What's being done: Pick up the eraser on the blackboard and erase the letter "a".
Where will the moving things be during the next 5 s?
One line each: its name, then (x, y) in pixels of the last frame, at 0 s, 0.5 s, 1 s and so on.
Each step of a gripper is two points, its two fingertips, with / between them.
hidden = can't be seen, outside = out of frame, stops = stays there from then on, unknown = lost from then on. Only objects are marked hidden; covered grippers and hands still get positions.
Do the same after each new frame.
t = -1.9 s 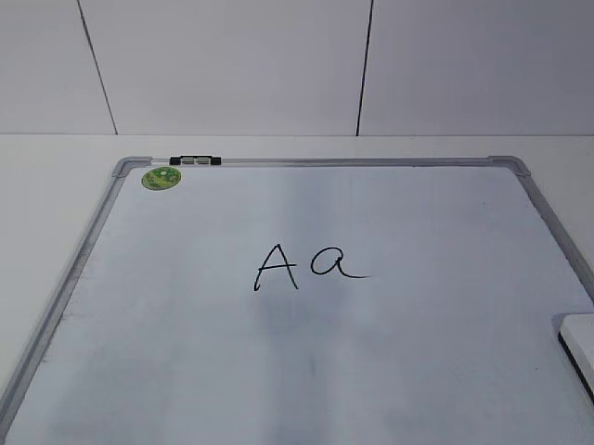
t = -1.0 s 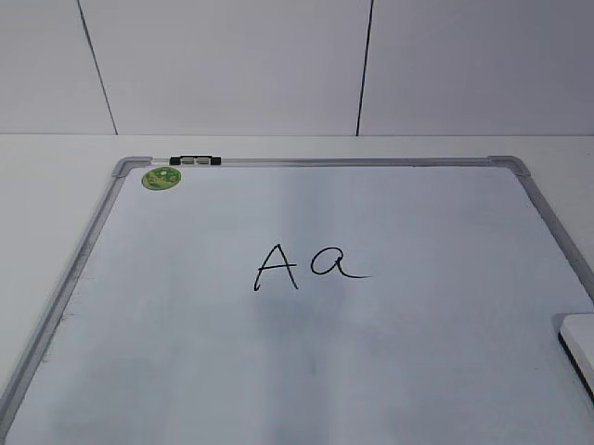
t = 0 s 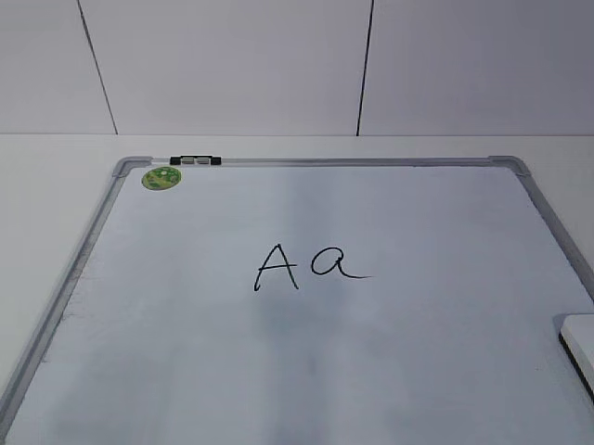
robot's left gripper: outside outside outside outside outside/(32, 305) (41, 262)/(89, 262) (38, 251)/(86, 251) (44, 272)/(91, 273) (46, 289)/(92, 290) (46, 292)/(91, 291) (53, 296)/(87, 295)

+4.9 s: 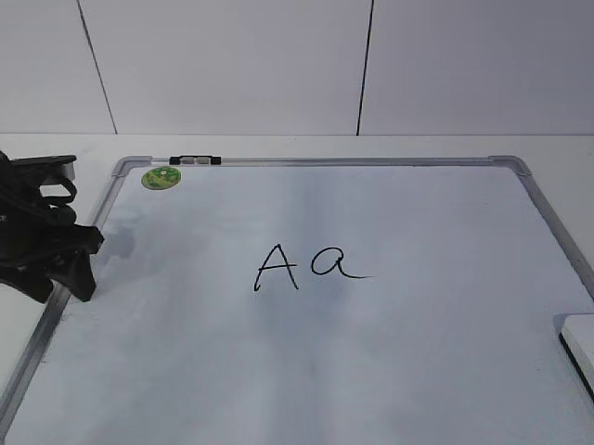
robot's left gripper: (50, 296)/(87, 295) (61, 296)/(82, 295) (61, 296)/(79, 295) (60, 297)/(78, 296) stops
robot's right gripper: outside outside outside outside outside outside outside outside outside (592, 402)/outside (589, 406)/outside

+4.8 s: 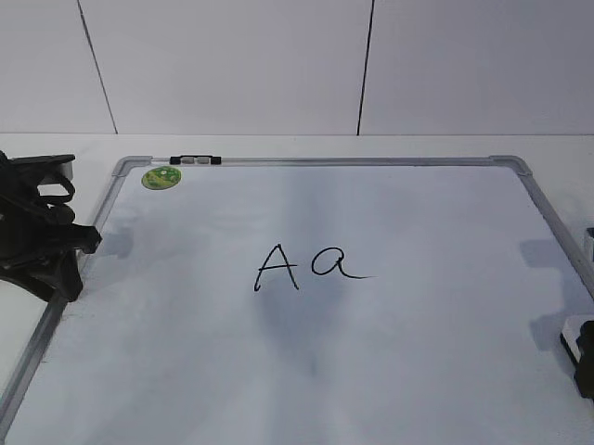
white board eraser: (592, 363) (592, 363) (592, 363) (592, 354) (592, 320) (567, 259) (516, 225) (456, 229) (396, 234) (365, 245) (359, 253)
robot's right gripper: (590, 408)/outside (592, 404)/outside (592, 404)/outside (591, 403)/outside (586, 351)/outside (564, 273)/outside (451, 215)/(499, 211) (362, 212)/(406, 207) (343, 238)/(384, 226) (334, 244)/(375, 232) (328, 255)/(369, 242)

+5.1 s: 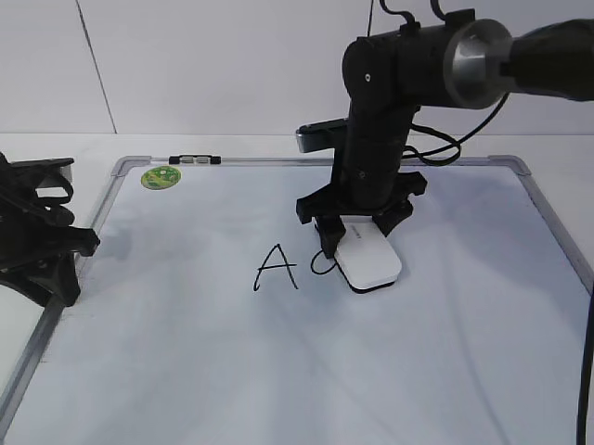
white board eraser: (359, 253) (351, 256) (341, 261) (330, 265) (353, 255) (388, 224) (426, 179) (520, 186) (555, 237) (566, 255) (565, 264)
robot's right gripper: (328, 256)/(369, 243) (316, 258)/(356, 246) (280, 271)/(322, 257) (295, 267)/(337, 251) (320, 258)/(361, 239) (350, 247)/(391, 230) (377, 167)/(423, 149) (479, 185)/(532, 172) (530, 245)/(583, 238) (541, 262)/(592, 257) (540, 274)/(589, 266)

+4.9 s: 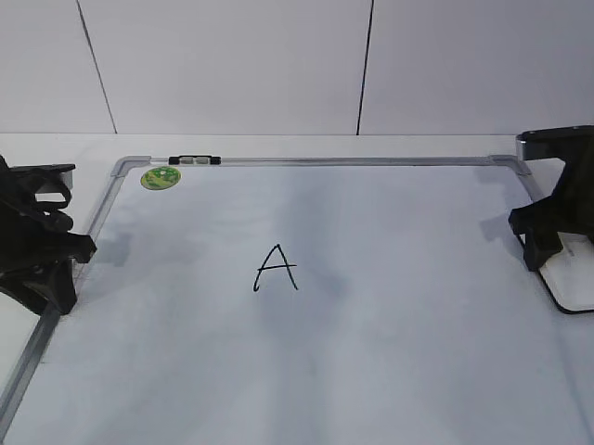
robot's left gripper: (44, 308)/(65, 309) (44, 308)/(65, 309) (44, 309)/(65, 309) (43, 309)/(64, 309) (43, 309)/(64, 309) (43, 309)/(64, 309) (33, 309)/(69, 310) (31, 306)/(69, 307) (29, 255)/(68, 256) outside/(38, 229) outside/(7, 187)
robot's right gripper: (538, 274)/(587, 267) (542, 276)/(591, 268) (536, 277)/(586, 272) (528, 278)/(586, 271) (526, 278)/(585, 271) (534, 243)/(592, 236) (531, 244)/(589, 239) (533, 235)/(591, 231) (544, 209)/outside (562, 187)/outside (588, 152)/outside

